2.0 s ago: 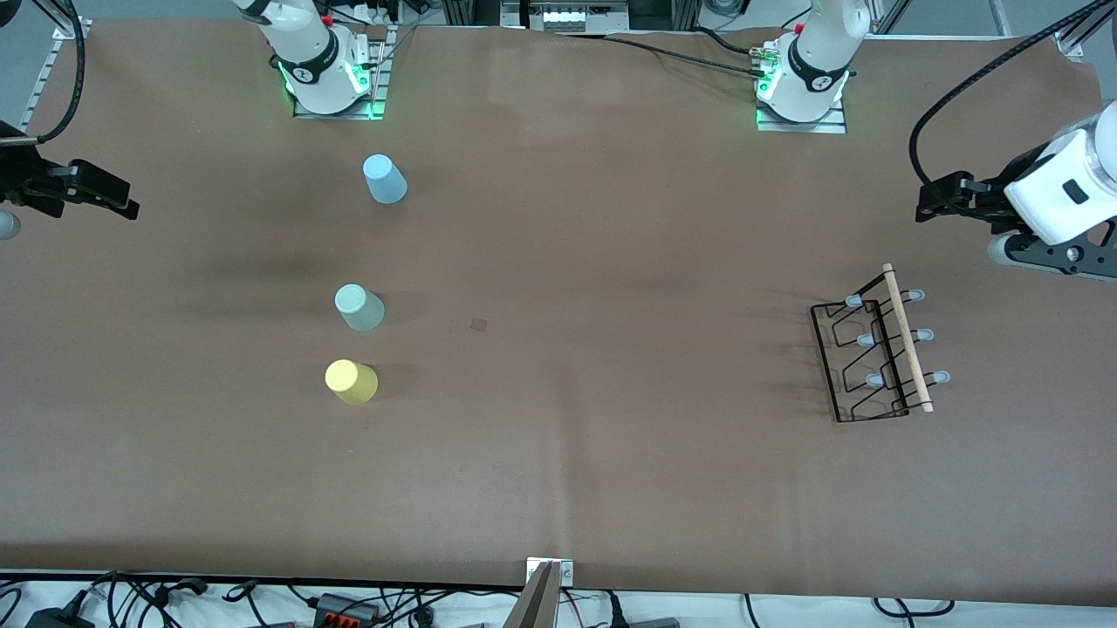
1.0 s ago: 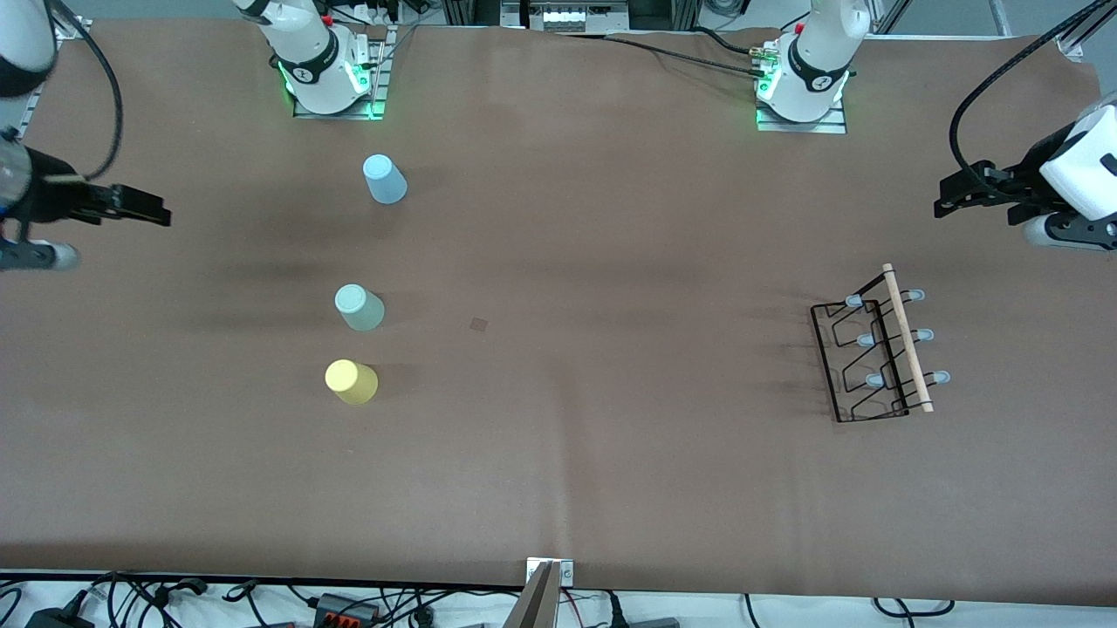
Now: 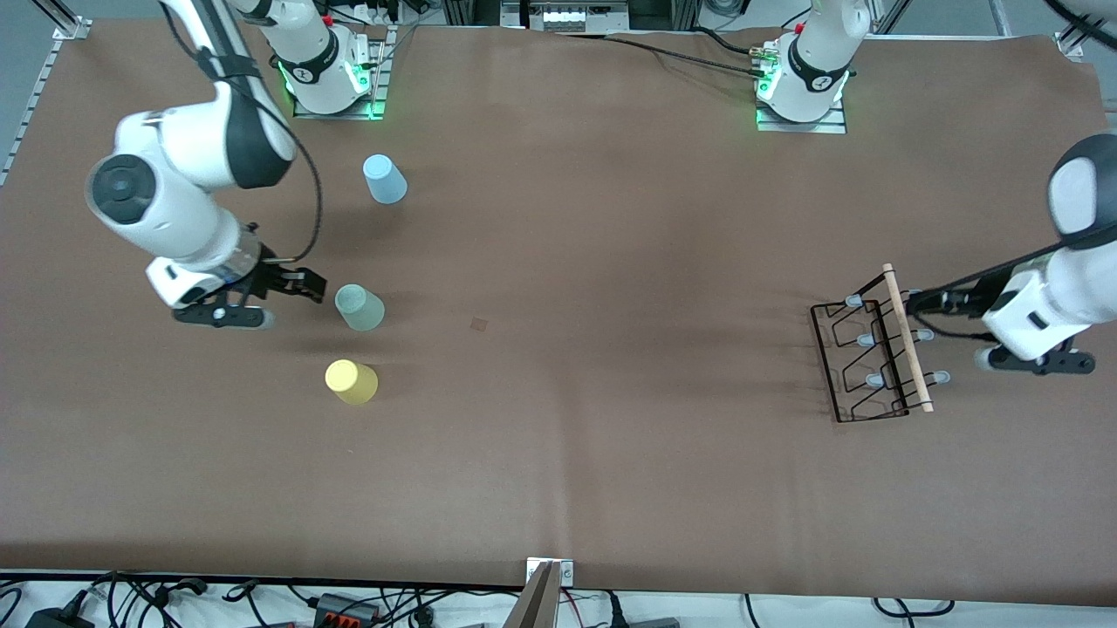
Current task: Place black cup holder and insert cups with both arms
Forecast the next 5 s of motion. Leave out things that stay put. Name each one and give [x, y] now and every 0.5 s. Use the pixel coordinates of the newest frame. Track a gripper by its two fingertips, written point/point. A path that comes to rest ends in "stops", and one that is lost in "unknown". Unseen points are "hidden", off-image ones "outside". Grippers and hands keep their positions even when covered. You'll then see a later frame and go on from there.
black wire cup holder with wooden handle: [876, 349] [874, 349] [872, 349] [841, 344] [801, 337] [745, 326] [672, 312] [599, 298] [564, 290] stops
robot's left gripper: [909, 309]/[967, 312] [877, 334]/[919, 335] [893, 333]/[908, 333] [896, 333]/[905, 333] [875, 315]/[884, 317] [728, 302]/[737, 304] [608, 282]/[618, 283] [576, 262]/[585, 263] [560, 262]/[568, 263] [552, 263]/[580, 267] [605, 246]/[663, 249]
robot's right gripper: [264, 295]/[316, 299] [299, 311]/[347, 314] [307, 313]/[354, 316] [308, 314]/[355, 317] [317, 313]/[363, 315] [319, 311]/[365, 314] [323, 305]/[368, 309] [329, 304]/[374, 307] [327, 306]/[371, 309] [335, 308]/[366, 311] [331, 309]/[362, 312]

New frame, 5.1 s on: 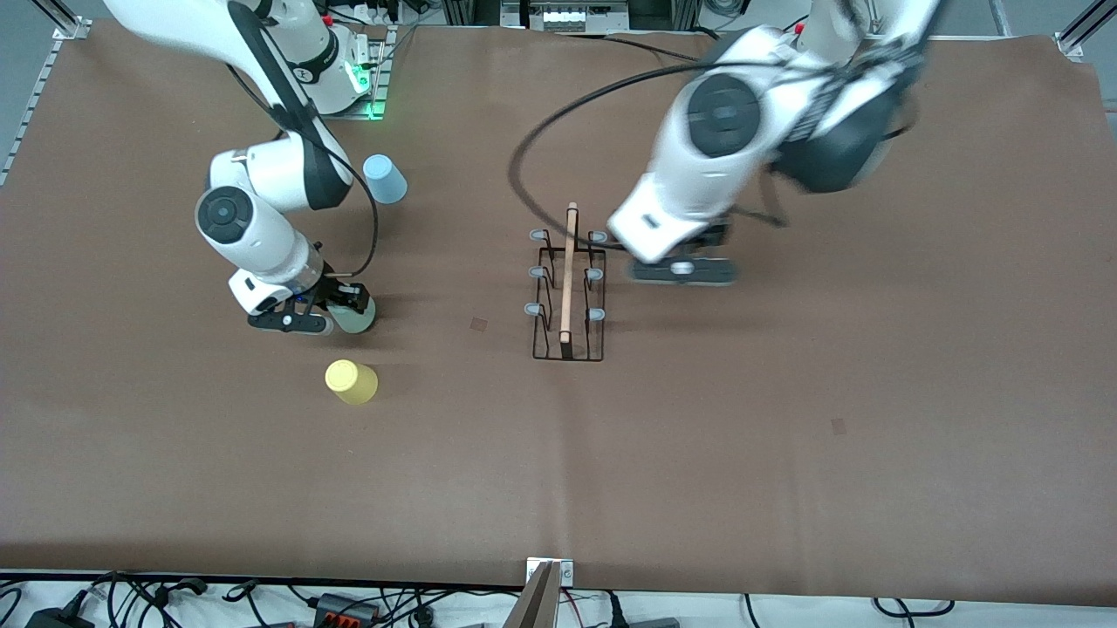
pale green cup: [351, 309] [411, 279] [472, 250] [518, 231] [541, 230] [538, 244] stops
robot's left gripper: [632, 242]/[692, 245] [795, 204]/[864, 214] [906, 227]/[978, 236] [932, 216]/[1004, 221] [929, 208]/[1000, 214] stops
robot's right gripper: [328, 308]/[359, 310] [326, 254]/[361, 258] [436, 222]/[468, 233] [495, 224]/[526, 235] [521, 217]/[552, 227] [499, 224]/[544, 240] [338, 287]/[391, 294] [304, 355]/[355, 355] [313, 378]/[363, 378] [331, 387]/[367, 386] [328, 389]/[363, 387]

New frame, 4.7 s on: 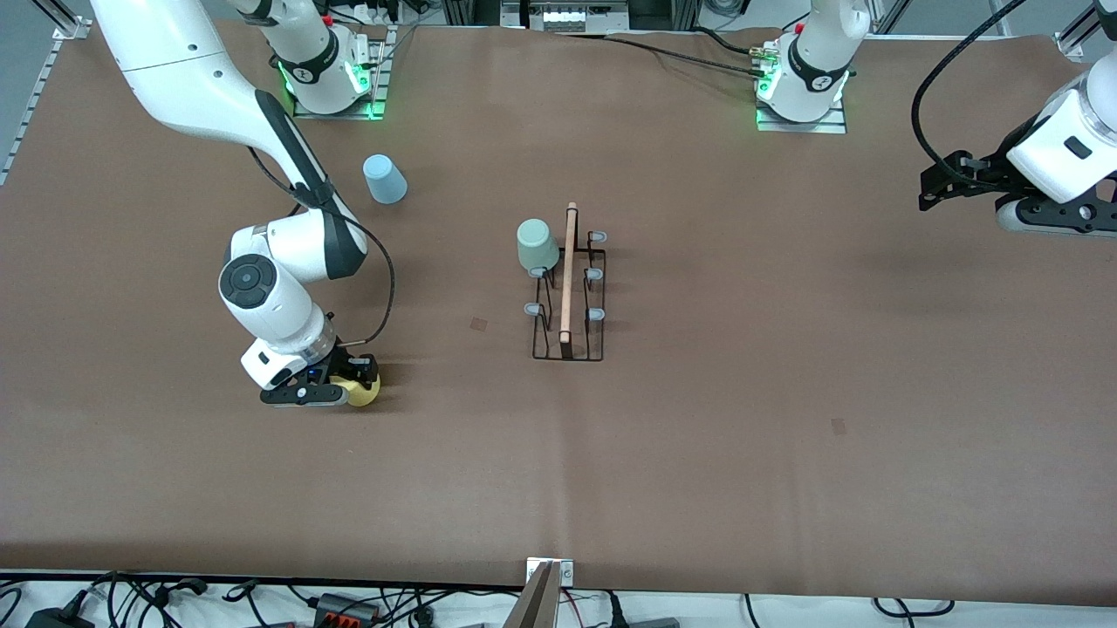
yellow cup: [354, 382] [357, 371] [470, 319] [510, 309] [520, 309] [527, 312] [533, 315] stops
robot's right gripper: [332, 388]/[366, 387] [329, 373]/[366, 374] [444, 314]/[479, 326] [487, 303]/[521, 315] [499, 305]/[533, 315] [503, 308]/[538, 318] [462, 316]/[511, 331] [268, 305]/[326, 317] [50, 254]/[112, 273] outside/[68, 232] [21, 219]/[91, 228]

